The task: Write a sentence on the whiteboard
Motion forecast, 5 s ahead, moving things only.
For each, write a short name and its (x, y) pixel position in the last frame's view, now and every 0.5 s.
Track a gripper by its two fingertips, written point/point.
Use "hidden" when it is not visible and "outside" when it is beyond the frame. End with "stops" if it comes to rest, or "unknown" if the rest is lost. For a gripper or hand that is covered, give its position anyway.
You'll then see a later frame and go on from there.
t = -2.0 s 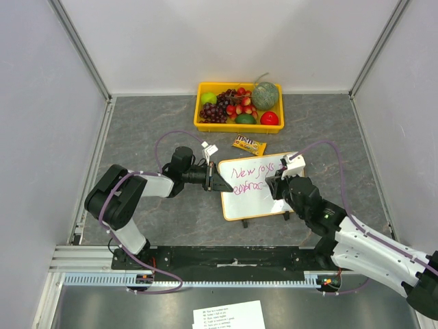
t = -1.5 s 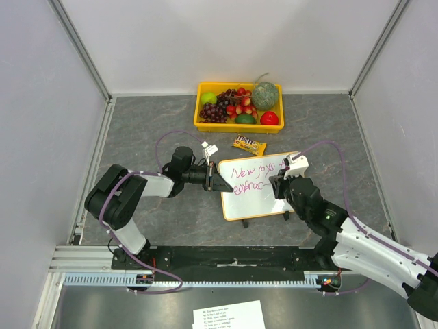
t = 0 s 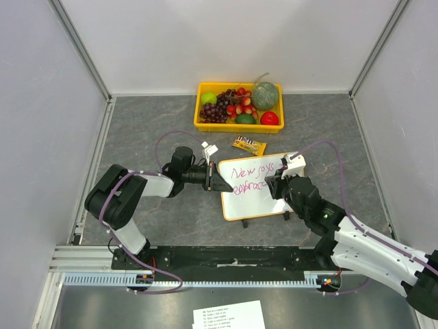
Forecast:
white marker with magenta cap: (276, 175) (278, 177) (281, 177) (286, 177) (290, 177) (293, 177) (293, 177) (293, 176) (292, 178) (289, 181) (285, 191)
robot's left gripper: (231, 190)/(231, 190) (231, 190)/(231, 190) (231, 190)/(231, 190) (231, 190)/(231, 190) (231, 190)/(231, 190) (231, 190)/(231, 190) (230, 189)/(231, 189) (214, 184)/(225, 185) (203, 173)/(217, 175) (198, 162)/(214, 164) (198, 161)/(213, 163)
robot's right gripper: (268, 177)/(269, 177) (270, 180)/(271, 180) (273, 180)/(273, 179) (281, 176)/(281, 176) (279, 179)/(280, 179) (280, 179)/(280, 179) (284, 174)/(284, 174) (282, 175)/(282, 175) (279, 179)/(279, 179) (276, 184)/(277, 184) (271, 193)/(272, 193)

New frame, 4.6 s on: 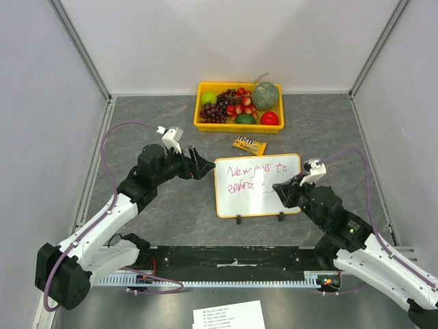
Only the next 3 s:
white marker with magenta cap: (289, 182) (283, 195) (281, 215) (284, 215) (276, 235) (272, 244) (272, 244)
robot's left gripper: (198, 162)/(214, 164) (197, 161)/(213, 163) (197, 160)/(213, 162) (197, 160)/(213, 162) (196, 161)/(213, 162) (193, 164)/(210, 165) (179, 165)/(198, 164)
robot's right gripper: (275, 185)/(276, 185) (270, 199)/(270, 199) (268, 218)/(269, 218) (268, 213)/(284, 216) (276, 206)/(294, 213) (278, 190)/(300, 192) (290, 160)/(315, 162)

